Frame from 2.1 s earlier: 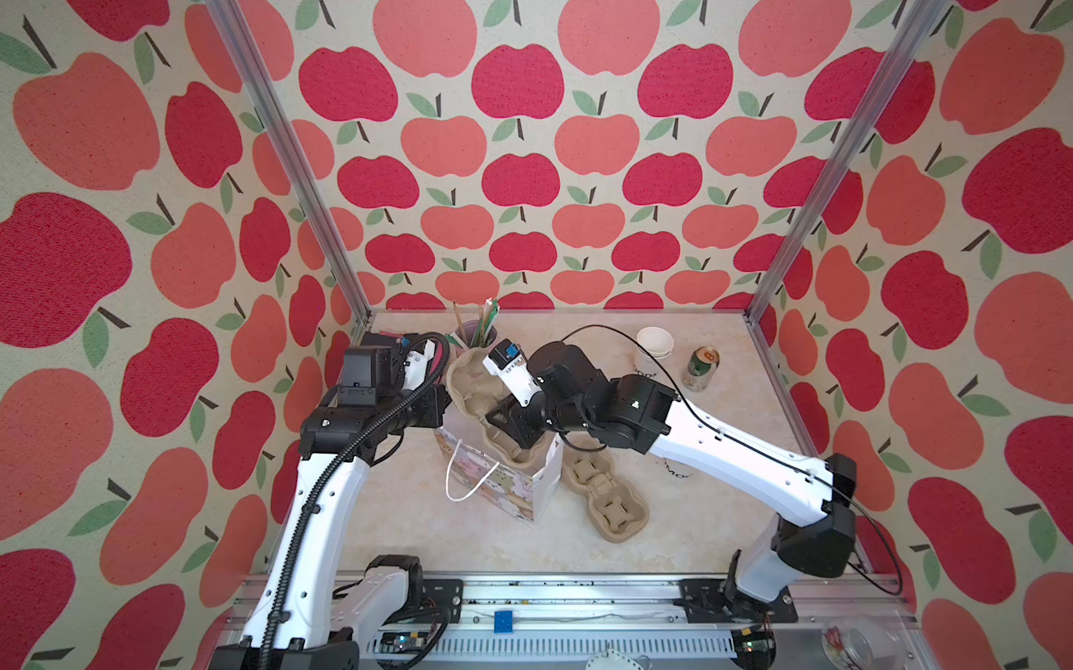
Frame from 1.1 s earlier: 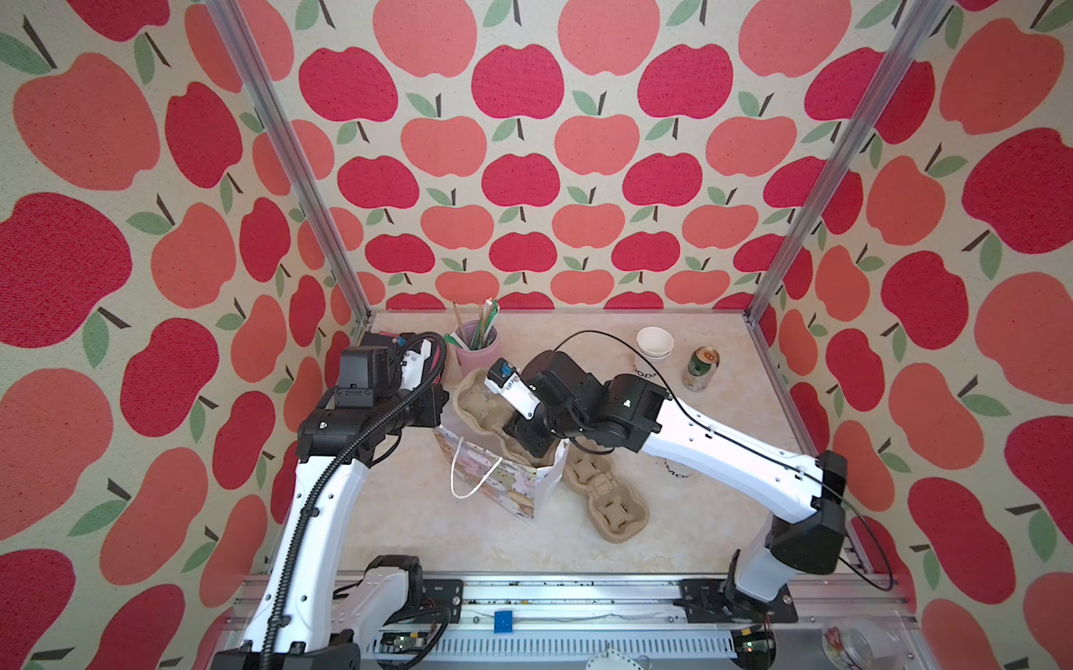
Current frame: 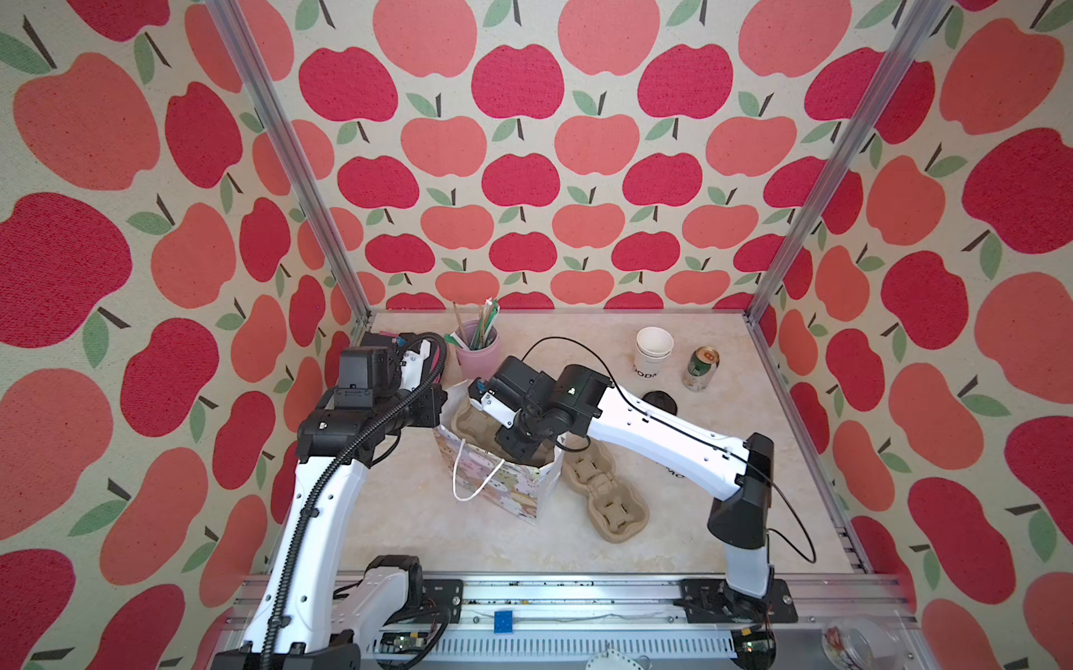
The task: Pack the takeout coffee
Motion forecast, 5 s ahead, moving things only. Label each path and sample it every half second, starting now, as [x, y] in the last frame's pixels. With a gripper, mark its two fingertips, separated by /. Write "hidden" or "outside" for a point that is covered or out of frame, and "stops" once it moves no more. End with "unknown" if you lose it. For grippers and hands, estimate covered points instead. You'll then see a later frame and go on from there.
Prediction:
brown pulp cup carrier: [500, 434] [498, 439] hidden hidden hidden hidden hidden hidden hidden [503, 464] [502, 463]
right gripper: [511, 456]/[521, 442] [506, 457]/[516, 444] [508, 461]/[518, 448] [511, 466]/[521, 452] [513, 470]/[523, 456] [515, 474]/[525, 461] [516, 476]/[527, 462] [516, 476]/[528, 461] [507, 473]/[523, 454] [486, 466]/[505, 447] [475, 455]/[495, 437]

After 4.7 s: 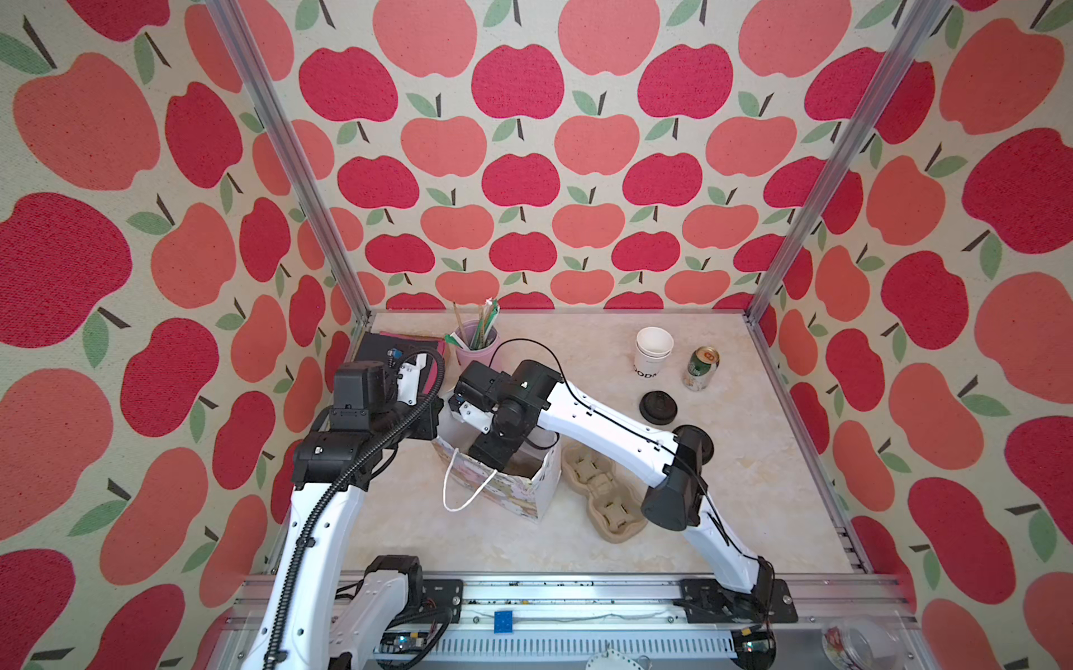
brown pulp cup carrier: [604, 492] [607, 487] [609, 484] [609, 484] [609, 484] [611, 483] [622, 480] [642, 479] stops
left gripper: [439, 419]/[443, 412] [438, 420]/[442, 413] [436, 422]/[440, 416] [434, 426]/[437, 419] [433, 427]/[436, 421] [433, 429]/[436, 422] [433, 429]/[436, 422] [433, 429]/[436, 422] [433, 438]/[443, 414] [438, 437]/[451, 404] [449, 423]/[461, 391]
right gripper: [476, 462]/[496, 444] [474, 451]/[494, 432] [504, 433]/[530, 435] [560, 426]/[589, 453] [578, 445]/[591, 464] [570, 451]/[585, 471] [577, 453]/[591, 472] [593, 458]/[608, 478] [601, 455]/[616, 475] [601, 442]/[616, 464] [607, 441]/[622, 466]

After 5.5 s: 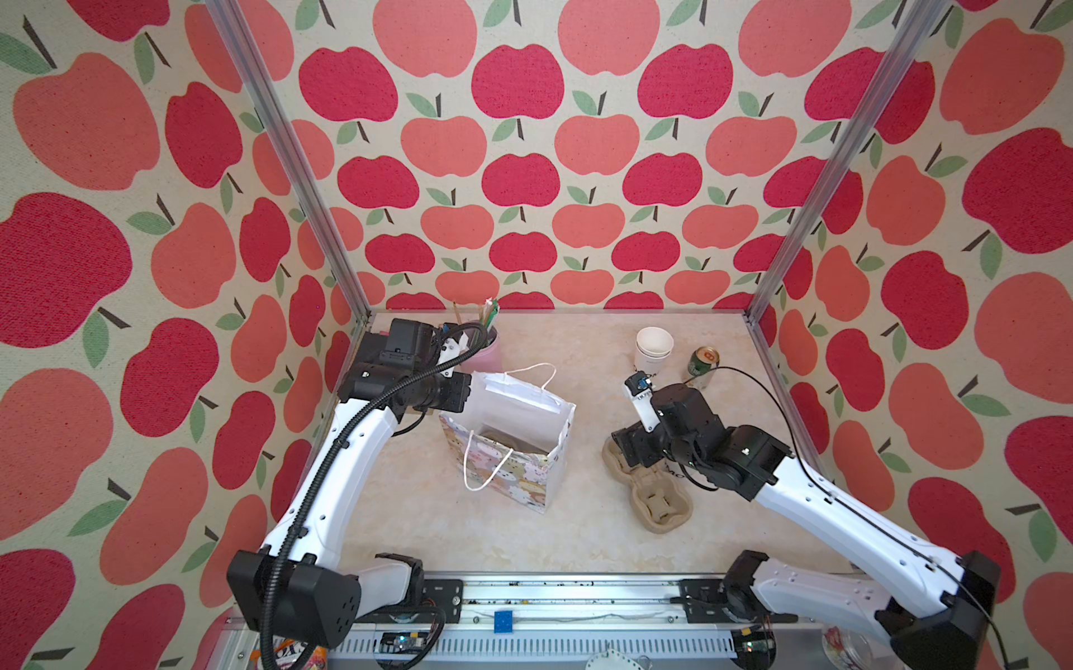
patterned paper bag: [508, 439] [528, 435] stops
left gripper: [459, 409]/[471, 377] [486, 395]/[503, 375] [476, 417]/[500, 380] [469, 466]/[501, 419] [468, 467]/[498, 420] stops
right gripper: [614, 441]/[629, 467] [624, 442]/[640, 469] [659, 441]/[669, 471] [681, 429]/[689, 461] stops

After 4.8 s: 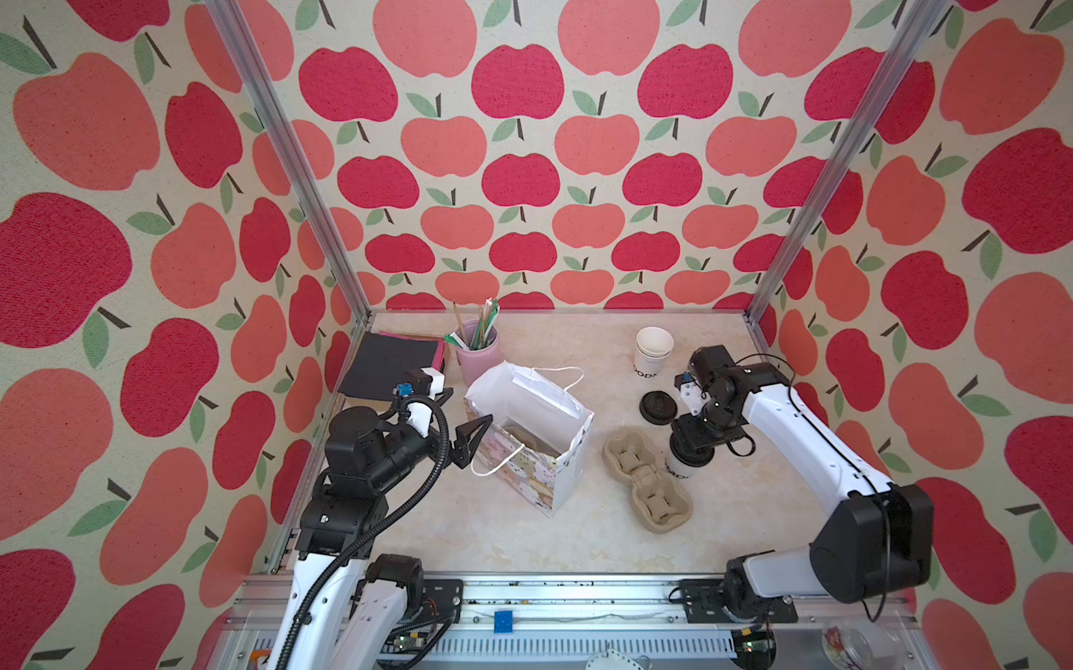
white coffee cup with black lid: [687, 452] [687, 452] [687, 452] [685, 444] [676, 414] [647, 399] [613, 390] [578, 380] [550, 405] [545, 415] [546, 421]
right gripper: [674, 429]/[696, 457] [672, 432]/[696, 457] [672, 432]/[696, 457] [671, 424]/[693, 450] [667, 398]/[686, 429] [639, 384]/[658, 418] [606, 375]/[625, 410] [573, 365]/[592, 402] [535, 394]/[557, 425] [528, 403]/[552, 434] [529, 410]/[555, 439]

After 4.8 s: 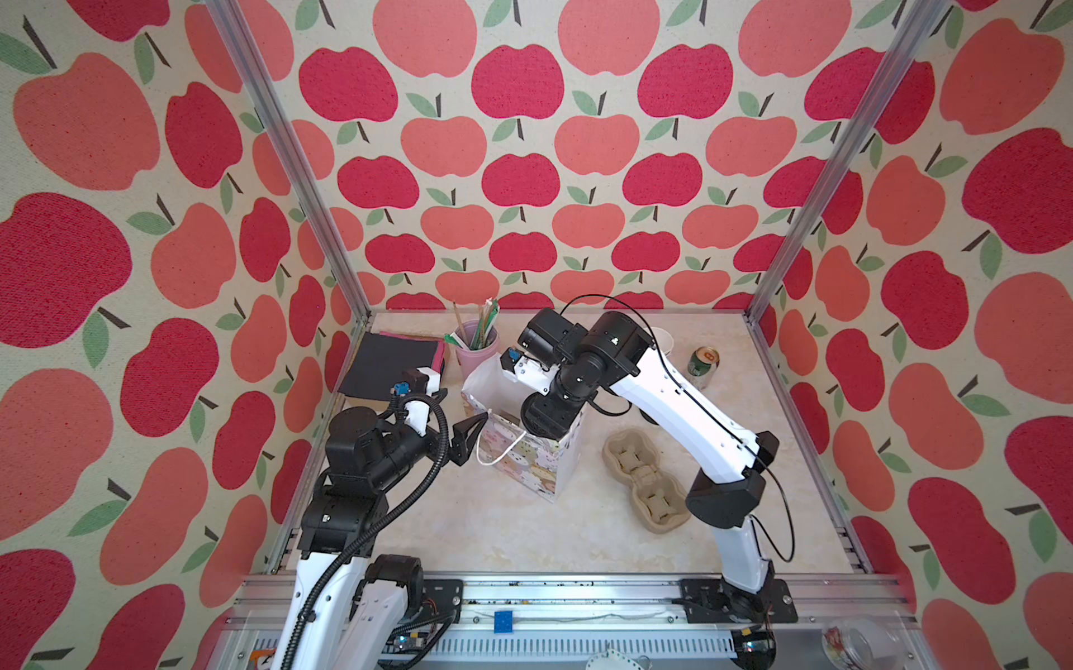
right gripper: [528, 407]/[553, 437] [531, 415]/[557, 442] [531, 420]/[558, 446] [531, 425]/[560, 448] [535, 428]/[563, 450] [536, 429]/[563, 451] [536, 429]/[563, 451] [536, 430]/[563, 452] [536, 432]/[563, 453] [536, 437]/[563, 458] [535, 443]/[563, 464]

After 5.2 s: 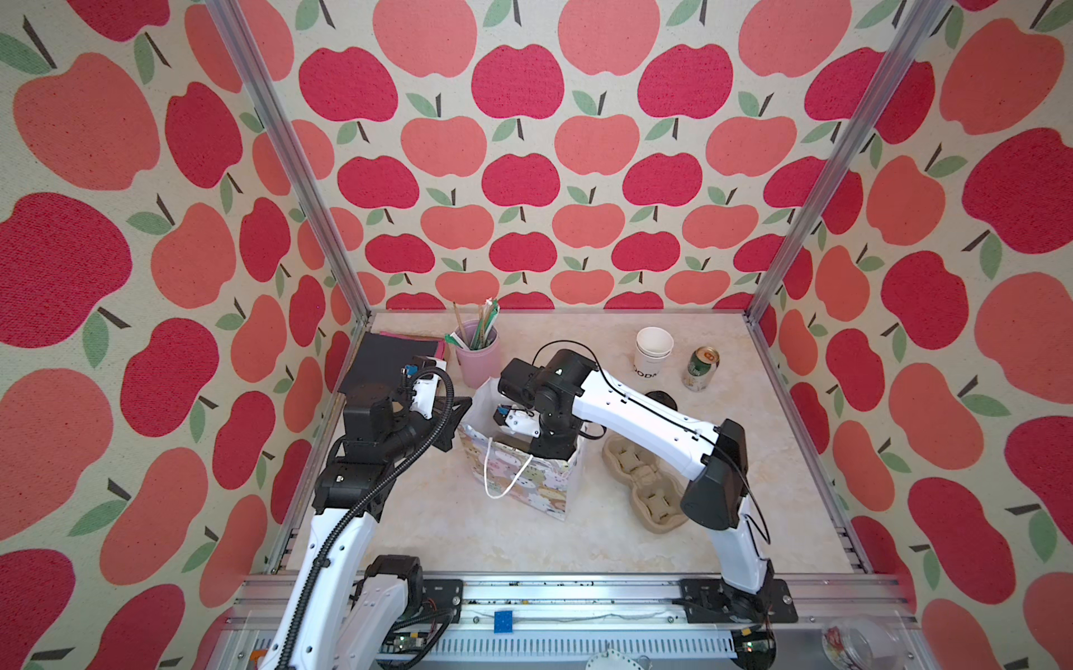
right gripper: [535, 446]/[563, 466] [526, 437]/[557, 458] [522, 426]/[553, 450] [524, 418]/[557, 444] [527, 417]/[561, 444] [532, 429]/[564, 453] [534, 438]/[566, 460] [535, 443]/[565, 463] stops

